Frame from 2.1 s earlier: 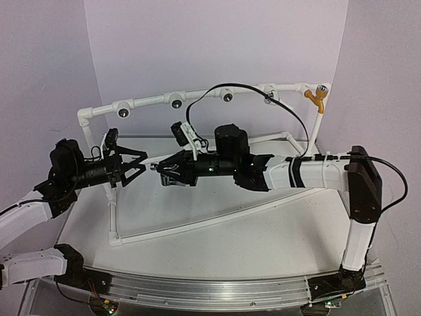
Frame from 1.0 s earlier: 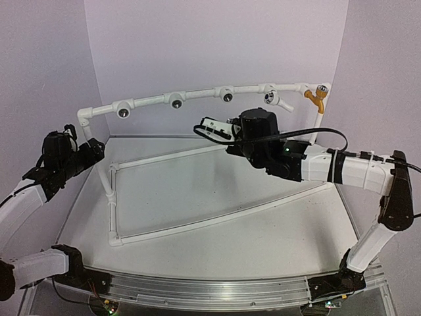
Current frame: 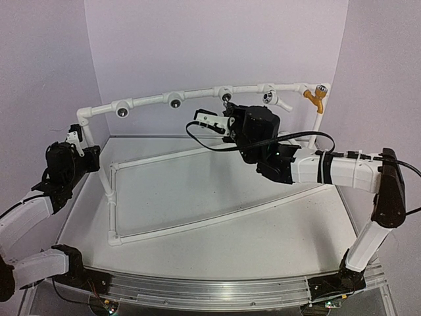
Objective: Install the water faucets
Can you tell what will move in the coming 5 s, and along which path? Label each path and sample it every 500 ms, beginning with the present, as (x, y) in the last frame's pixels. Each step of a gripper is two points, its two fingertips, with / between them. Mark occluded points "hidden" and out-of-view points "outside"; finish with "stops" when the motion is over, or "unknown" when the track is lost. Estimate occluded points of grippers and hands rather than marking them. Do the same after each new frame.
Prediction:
robot's right gripper: (228, 110)/(230, 105) (227, 106)/(229, 101) (228, 105)/(230, 100) (228, 105)/(230, 100) (228, 104)/(230, 99) (229, 102)/(231, 97) (227, 101)/(230, 96) (227, 101)/(230, 96) (226, 100)/(230, 96) stops

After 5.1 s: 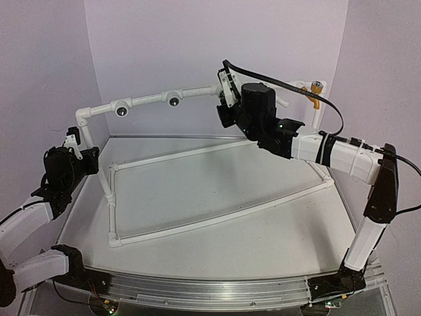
robot's right gripper: (224, 99)/(229, 96) (224, 98)/(229, 97) (224, 97)/(229, 97) (224, 95)/(228, 97) (224, 93)/(228, 96) (226, 94)/(228, 98) (224, 94)/(229, 101) (219, 99)/(236, 116) (219, 118)/(241, 128) (244, 159)/(259, 130) (243, 124)/(238, 96)

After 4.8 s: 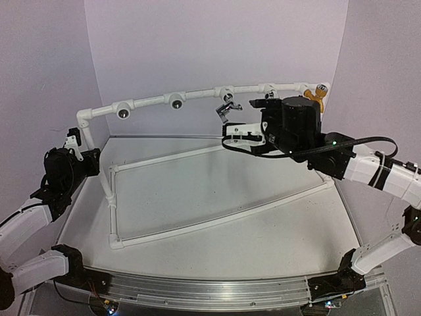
chrome faucet: (228, 109) (228, 109) (227, 108) (227, 106) (229, 105) (234, 103) (238, 101) (241, 100) (241, 100) (241, 100) hidden
robot's right gripper: (250, 134)/(252, 102) (233, 122)/(223, 100) (225, 113)/(220, 101) (223, 109)/(221, 102) (220, 103)/(225, 96) (227, 94)/(236, 94) (237, 91)/(244, 95) (241, 98)/(265, 102) (245, 136)/(254, 101) (240, 122)/(229, 97) (236, 104)/(230, 90)

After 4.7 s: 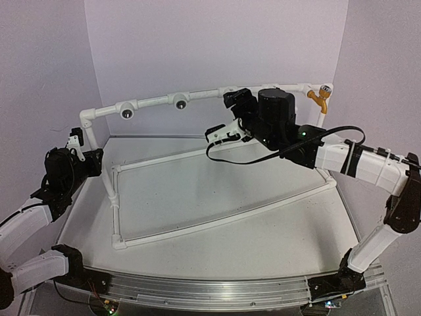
chrome faucet: (241, 100) hidden hidden hidden hidden (230, 109) (231, 109) (231, 109) (230, 108) hidden (233, 96)
robot's right gripper: (237, 118)/(226, 95) (236, 103)/(232, 92) (232, 100)/(231, 94) (226, 102)/(232, 99) (221, 98)/(229, 101) (216, 109)/(240, 108) (243, 132)/(249, 100) (238, 118)/(227, 96) (234, 111)/(226, 98) (227, 104)/(225, 97) (224, 98)/(232, 95)

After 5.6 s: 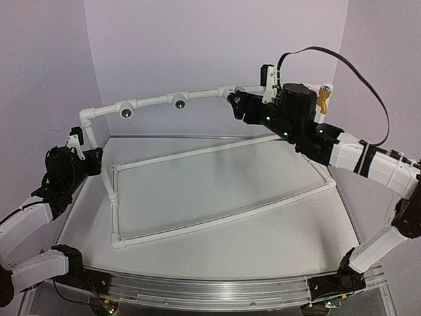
chrome faucet: (238, 99) (238, 99) (238, 99) (237, 99) (237, 99) hidden (232, 109) stops
robot's right gripper: (231, 97)/(250, 99) (245, 124)/(260, 89) (253, 120)/(241, 91) (237, 115)/(224, 92) (237, 105)/(232, 97) (232, 100)/(235, 94) (226, 97)/(233, 98) (226, 90)/(252, 81) (223, 94)/(246, 81) (236, 100)/(241, 100) (236, 96)/(244, 101)

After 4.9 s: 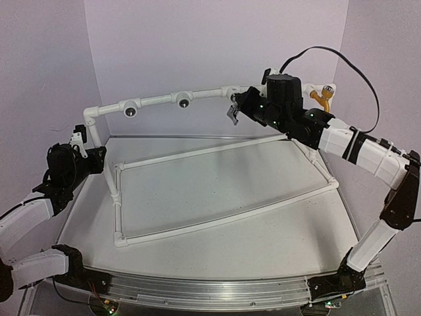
chrome faucet: (236, 110) (236, 109) (236, 109) (236, 108) hidden (239, 97) (241, 98) (241, 99) hidden hidden (240, 99)
robot's right gripper: (239, 98)/(242, 100) (238, 105)/(260, 85) (246, 132)/(236, 104) (235, 112)/(231, 101) (229, 104)/(233, 96) (232, 94)/(241, 95) (223, 105)/(251, 98) (237, 121)/(252, 88) (249, 122)/(236, 93) (244, 115)/(230, 93) (244, 102)/(240, 94)

